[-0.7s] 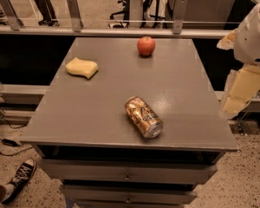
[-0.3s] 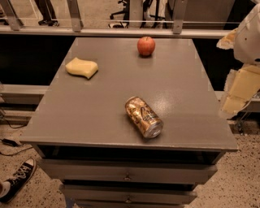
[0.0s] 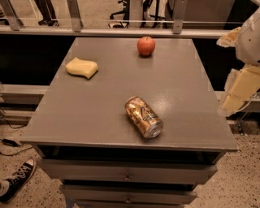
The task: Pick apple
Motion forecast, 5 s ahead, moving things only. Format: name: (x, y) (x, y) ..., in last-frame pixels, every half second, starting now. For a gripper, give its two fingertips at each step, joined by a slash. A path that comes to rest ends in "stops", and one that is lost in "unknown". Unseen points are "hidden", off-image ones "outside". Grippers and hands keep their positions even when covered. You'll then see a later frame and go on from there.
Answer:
robot gripper: (223, 113)/(218, 42) (211, 89)/(209, 27) (202, 78)/(204, 23) (195, 74)/(201, 24) (187, 69)/(198, 26) (178, 61)/(194, 27) (172, 59)/(189, 28) (168, 60)/(184, 28) (159, 58)/(177, 28) (150, 57)/(171, 29) (145, 59)/(167, 33)

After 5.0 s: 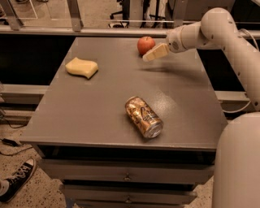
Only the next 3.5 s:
red apple: (146, 46) (146, 46) (146, 46) (146, 46) (147, 46) (147, 43) (147, 36) (147, 30)
robot gripper: (145, 59)/(167, 33) (142, 58)/(164, 34) (139, 56)/(161, 34) (138, 54)/(156, 36) (139, 52)/(146, 41) (140, 49)/(147, 38) (140, 43)/(148, 31) (140, 38)/(147, 25)

